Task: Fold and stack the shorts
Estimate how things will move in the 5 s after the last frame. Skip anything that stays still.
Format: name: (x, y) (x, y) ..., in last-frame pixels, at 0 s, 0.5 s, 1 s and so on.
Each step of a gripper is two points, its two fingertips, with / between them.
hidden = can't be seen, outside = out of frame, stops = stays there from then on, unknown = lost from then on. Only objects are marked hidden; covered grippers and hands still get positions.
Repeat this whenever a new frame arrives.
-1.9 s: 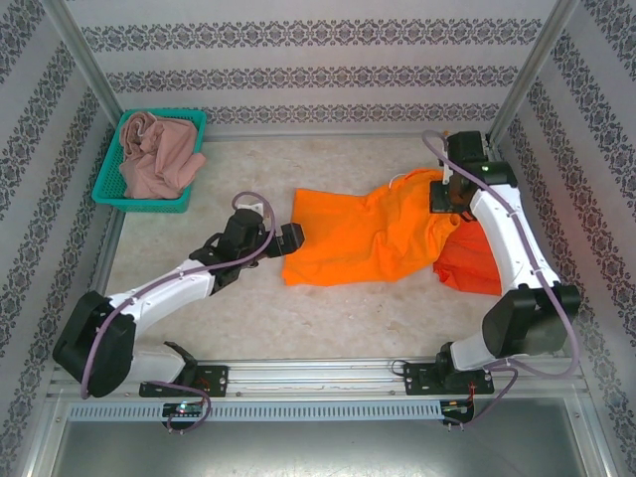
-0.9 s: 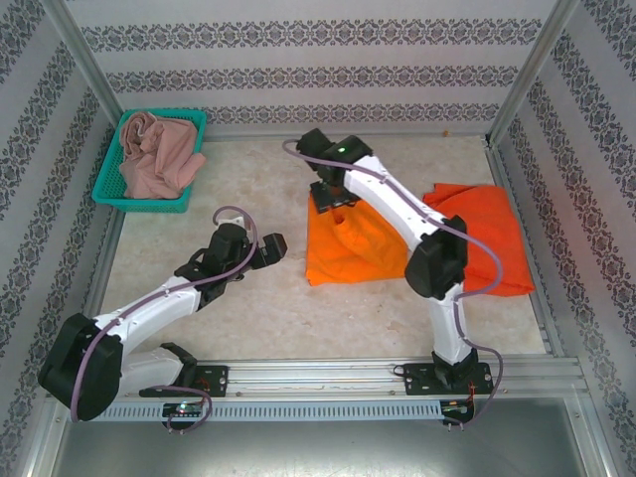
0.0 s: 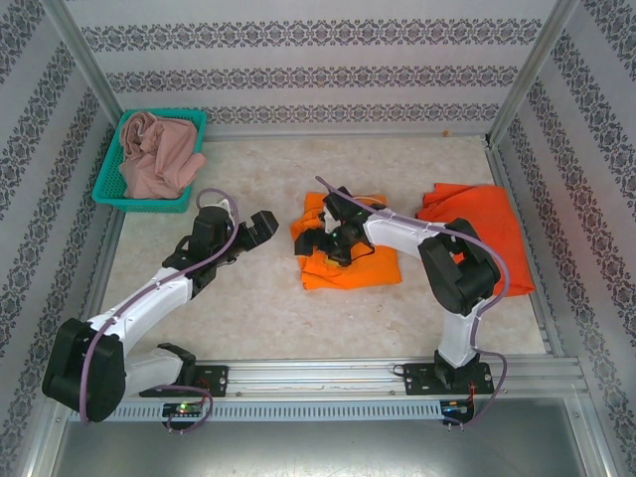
orange shorts: (349, 242) (358, 256) (358, 256) (358, 256) (354, 256) (386, 241) (428, 222) (455, 210) (471, 222) (478, 226) (478, 226)
robot's left gripper: (249, 233)/(273, 220) (269, 238)/(291, 227) (331, 252)/(351, 243) (327, 262)/(349, 255) (323, 260)/(345, 253) (303, 237)/(327, 229) (301, 241)/(325, 233) (301, 241)/(325, 233) (295, 240)/(319, 231) (264, 229)/(289, 219) (220, 214)/(249, 201)
robot's right gripper: (299, 254)/(325, 262) (331, 247)/(358, 251) (385, 216)/(415, 223) (379, 233)/(407, 234) (372, 247)/(384, 247) (397, 227)/(398, 227) (444, 198)/(445, 198) (467, 186)/(468, 186) (497, 200)/(506, 198) (473, 185)/(514, 189) (411, 201)/(439, 216)

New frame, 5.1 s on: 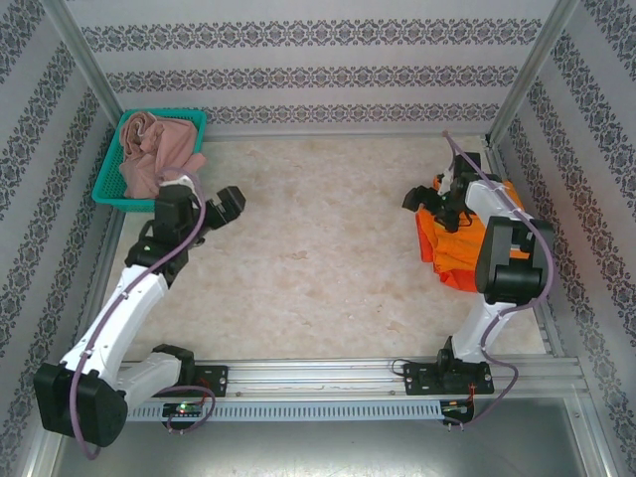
pink shorts: (159, 156) (159, 156) (159, 156) (159, 152) (198, 176) (263, 219) (270, 222) (270, 222) (282, 232) (287, 237) (287, 237)
robot's left gripper: (208, 209)/(237, 194) (140, 156)/(166, 132) (151, 153)/(169, 134) (165, 138)/(165, 138) (199, 21)/(199, 21) (292, 181)/(325, 198) (214, 208)/(243, 196) (221, 222)/(244, 208) (217, 226)/(238, 211) (236, 231)/(254, 220) (247, 229)/(261, 219)
robot's right gripper: (407, 208)/(433, 223) (414, 174)/(442, 187) (406, 199)/(434, 211) (403, 216)/(431, 227) (405, 209)/(433, 217) (408, 212)/(438, 220) (327, 234)/(355, 218) (313, 249)/(332, 233) (338, 266)/(339, 266) (337, 272)/(338, 272) (337, 272)/(338, 272)

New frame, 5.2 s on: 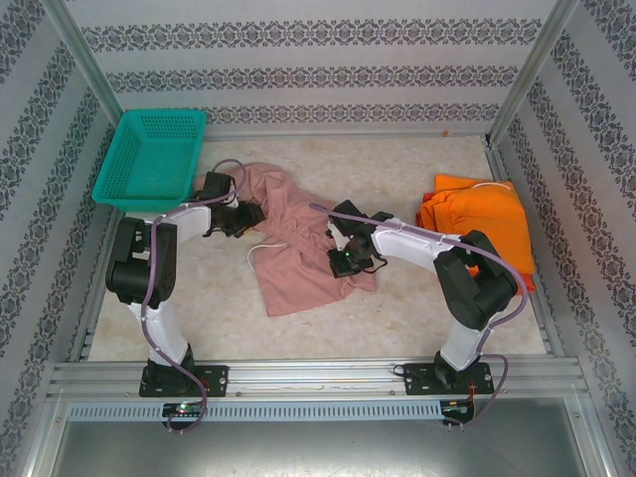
pink shorts: (287, 237) (293, 238) (270, 217) (290, 217) (303, 219) (303, 219) (303, 219) (303, 219) (303, 218) (302, 218) (302, 213)
robot's left gripper: (253, 226)/(262, 220) (255, 195)/(255, 195) (231, 111)/(231, 111) (357, 166)/(372, 165) (300, 147)/(335, 147) (238, 262)/(270, 255) (221, 310)/(245, 295) (224, 318)/(243, 305) (229, 311)/(243, 301) (229, 302)/(238, 296) (232, 284)/(232, 284)
robot's right gripper: (337, 273)/(338, 273) (330, 271)/(331, 271) (277, 240)/(279, 240) (382, 262)/(399, 275) (378, 242)/(403, 252) (379, 234)/(397, 239) (381, 234)/(387, 236) (382, 235)/(385, 236) stops

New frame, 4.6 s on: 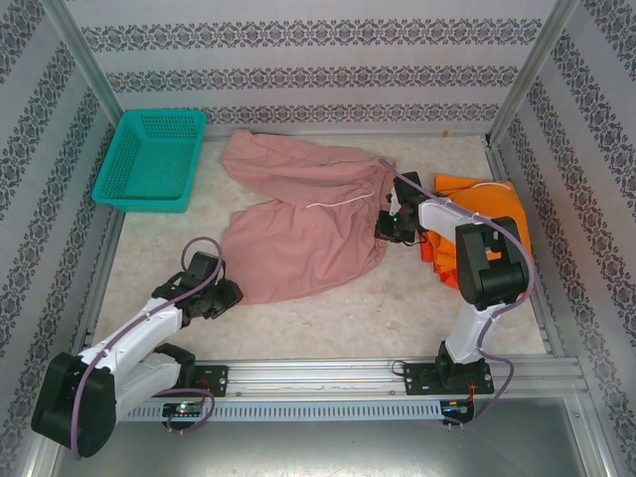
pink shorts: (302, 218) (302, 212) (293, 162) (283, 111) (279, 138) (292, 191) (303, 222) (302, 226) (302, 237) (301, 234) (300, 231)
robot's left gripper: (230, 300)/(237, 295) (226, 269)/(226, 269) (203, 240)/(203, 240) (185, 74)/(185, 74) (139, 126)/(139, 126) (183, 264)/(183, 264) (182, 258)/(182, 258) (182, 246)/(182, 246) (190, 267)/(190, 267) stops
robot's right gripper: (378, 236)/(381, 237) (380, 233)/(382, 234) (388, 236)/(389, 236) (363, 92)/(364, 93) (393, 105)/(394, 105) (375, 266)/(376, 267) (372, 281)/(374, 282) (369, 281)/(373, 281) (364, 271)/(386, 270) (360, 224)/(384, 231) (363, 204)/(384, 213)

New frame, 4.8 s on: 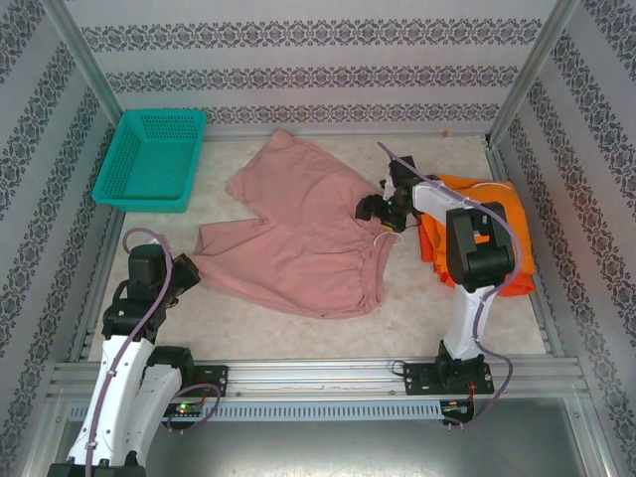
pink shorts: (300, 233) (301, 230) (302, 227) (301, 224) (293, 220) (286, 216) (273, 217) (272, 219) (281, 216) (286, 218) (291, 219)
robot's left gripper: (191, 265)/(191, 265) (193, 264)/(193, 264) (193, 262)/(193, 262) (194, 261)/(194, 261) (195, 260)/(195, 260) (179, 238)/(179, 238) (153, 176)/(153, 176) (194, 140)/(194, 140) (218, 129)/(225, 127) (212, 136)/(244, 125) (232, 215)/(259, 203)
robot's right gripper: (360, 218)/(382, 226) (355, 204)/(381, 204) (371, 289)/(378, 263) (383, 299)/(381, 276) (376, 291)/(374, 275) (370, 279)/(370, 278) (363, 283)/(363, 282) (376, 260)/(377, 259) (383, 240)/(392, 236) (367, 207)/(395, 212) (348, 229)/(374, 239)

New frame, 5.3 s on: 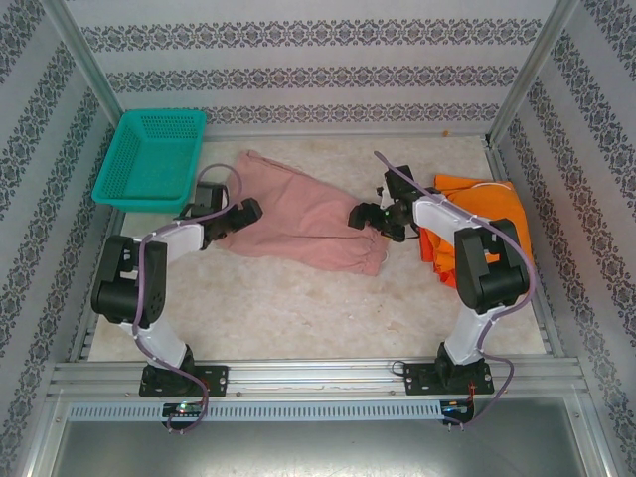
pink shorts: (297, 218) (284, 233) (283, 233) (282, 234) (281, 235) (280, 236) (278, 236) (275, 236) (274, 236) (273, 237) (290, 236)
robot's left gripper: (230, 223)/(256, 210) (218, 273)/(243, 256) (213, 242)/(239, 223) (200, 271)/(224, 249) (194, 257)/(217, 235) (312, 212)/(324, 209) (354, 236)/(358, 236) (340, 247)/(342, 247) (340, 247)/(342, 247) (340, 247)/(342, 246) (320, 237)/(331, 234)
robot's right gripper: (353, 225)/(381, 235) (351, 211)/(380, 215) (327, 197)/(355, 203) (331, 202)/(356, 213) (336, 195)/(360, 208) (372, 210)/(402, 216) (379, 229)/(406, 239) (366, 232)/(387, 243) (354, 234)/(372, 244) (351, 236)/(365, 244) (363, 236)/(364, 236)

